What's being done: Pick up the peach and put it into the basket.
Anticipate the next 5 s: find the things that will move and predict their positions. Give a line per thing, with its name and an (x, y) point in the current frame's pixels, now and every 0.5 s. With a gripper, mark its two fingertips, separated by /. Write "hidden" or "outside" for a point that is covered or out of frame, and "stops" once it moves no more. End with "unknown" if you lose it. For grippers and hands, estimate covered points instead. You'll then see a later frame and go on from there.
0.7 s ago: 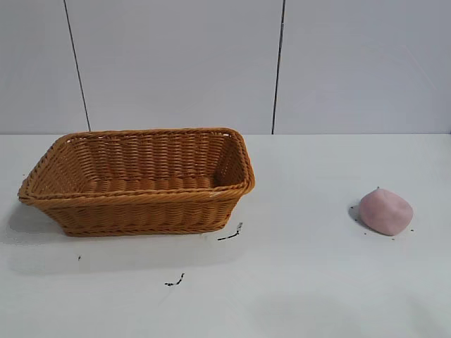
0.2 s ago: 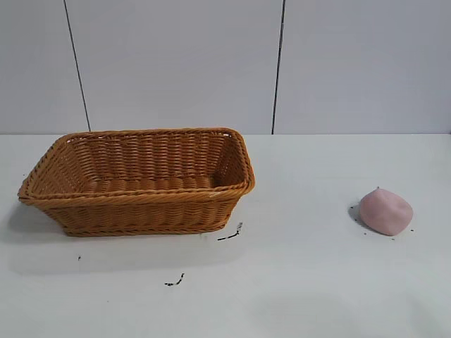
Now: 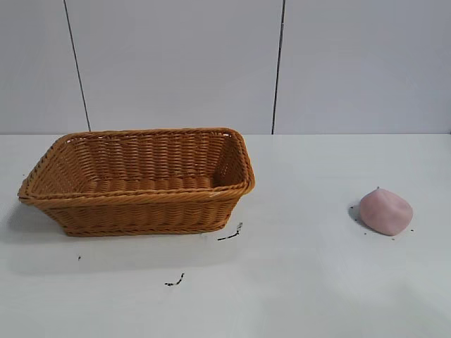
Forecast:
pink peach: (385, 211) (385, 211) (385, 211) (385, 211) (385, 211) (386, 209) (387, 170) (346, 84) (230, 94) (174, 148) (163, 177)
black robot gripper: outside outside (387, 150)/(450, 149) (367, 167)/(438, 166) (355, 204)/(421, 201) (363, 221)/(413, 214) (380, 181)/(403, 165) (337, 94)/(361, 77) (224, 106)/(243, 89) (164, 162)/(188, 146) (140, 154)/(190, 138)

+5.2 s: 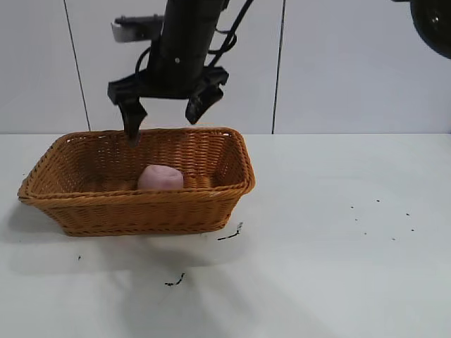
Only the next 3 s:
black robot gripper: (132, 140)/(192, 124) (226, 106)/(282, 98) (299, 80)/(357, 78) (355, 61)/(422, 62) outside outside outside

